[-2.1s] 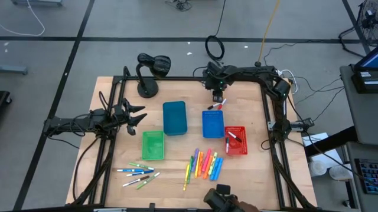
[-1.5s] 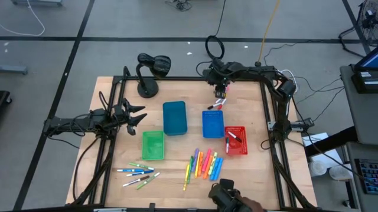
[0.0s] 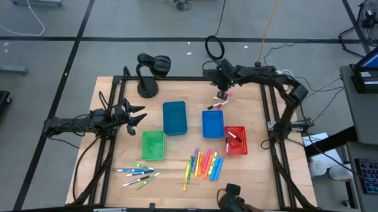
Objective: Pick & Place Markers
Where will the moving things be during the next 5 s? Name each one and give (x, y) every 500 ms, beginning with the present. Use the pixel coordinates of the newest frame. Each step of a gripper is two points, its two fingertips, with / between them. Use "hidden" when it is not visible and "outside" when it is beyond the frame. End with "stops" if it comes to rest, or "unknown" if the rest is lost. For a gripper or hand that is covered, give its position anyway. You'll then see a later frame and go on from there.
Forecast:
white marker with green cap: hidden (215, 94) (223, 112) (231, 130) (234, 138) (234, 139) hidden (237, 147) stops
robot's right gripper: (217, 87)/(218, 87) (217, 96)/(217, 95) (234, 125)/(234, 125) (236, 142)/(236, 141) (233, 144)/(236, 141) (226, 138)/(228, 134) (218, 110)/(221, 107) (221, 85)/(225, 81) (221, 92)/(223, 87) (219, 99)/(221, 95) (219, 101)/(221, 96)

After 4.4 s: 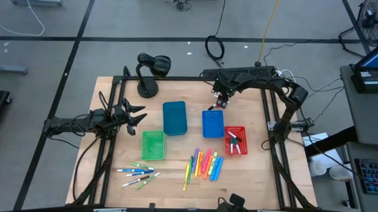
white marker with yellow cap: (220, 98) (220, 98) (220, 98) hidden (223, 96) (224, 95) (223, 98) (227, 112) (231, 127) (234, 139) (234, 140)
robot's right gripper: (219, 98)/(221, 94) (219, 100)/(221, 96) (222, 101)/(224, 97) (225, 98)/(226, 95) (225, 98)/(226, 98) (223, 95)/(224, 94) (224, 99)/(224, 98) (235, 123)/(235, 122) (236, 136)/(236, 135) (236, 140)/(237, 139) (236, 140)/(236, 140)

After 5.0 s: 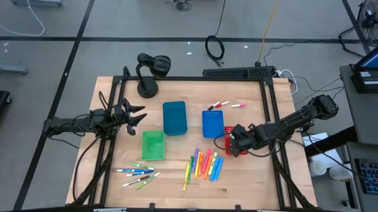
white marker with pink cap: (239, 105) (239, 105) (239, 105) (239, 105) (239, 105) (245, 107) (251, 109) (256, 111) stops
robot's right gripper: (236, 140)/(236, 140) (235, 141)/(237, 139) (234, 139)/(236, 137) (230, 120)/(232, 118) (232, 109)/(235, 103) (235, 109)/(237, 104) (239, 109)/(242, 105) (251, 109)/(255, 104) (255, 109)/(259, 105) (254, 112)/(259, 110) (251, 116)/(256, 114)

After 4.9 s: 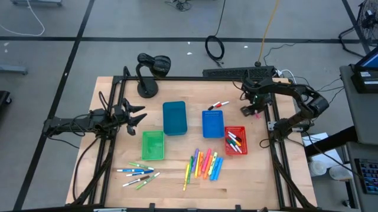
white marker with pink cap: (256, 112) (253, 112) (253, 112) (253, 112) (238, 102) (230, 118) (233, 134) (234, 139) stops
robot's right gripper: (253, 115)/(258, 113) (249, 112)/(255, 111) (254, 117)/(255, 116) (250, 111)/(251, 110) (235, 102)/(236, 102) (229, 118)/(229, 118) (231, 134)/(232, 133) (235, 141)/(235, 140) stops

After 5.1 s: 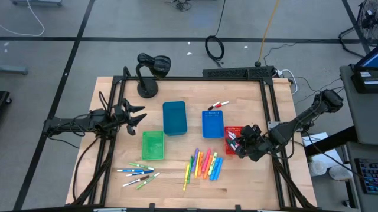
robot's right gripper: (234, 140)/(236, 138) (232, 136)/(233, 134) (230, 107)/(233, 105) (217, 100)/(218, 98) (223, 97)/(225, 92) (222, 106)/(222, 102) (223, 108)/(224, 104) (224, 107)/(224, 106) (222, 103)/(222, 102) (222, 102)/(223, 101) (223, 112)/(223, 111)

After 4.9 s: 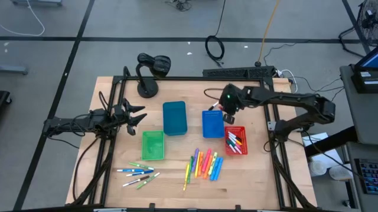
white marker with red cap: (225, 106) hidden hidden (233, 135) (233, 137) (233, 138) (233, 139) (234, 140) stops
robot's right gripper: (222, 110)/(223, 109) (225, 126)/(225, 126) (232, 135)/(232, 134) (237, 135)/(238, 134) (235, 139)/(236, 138) (234, 141)/(235, 139) (233, 141)/(235, 139) (215, 136)/(216, 133) (204, 109)/(205, 104) (207, 94)/(209, 90) (216, 82)/(217, 76)

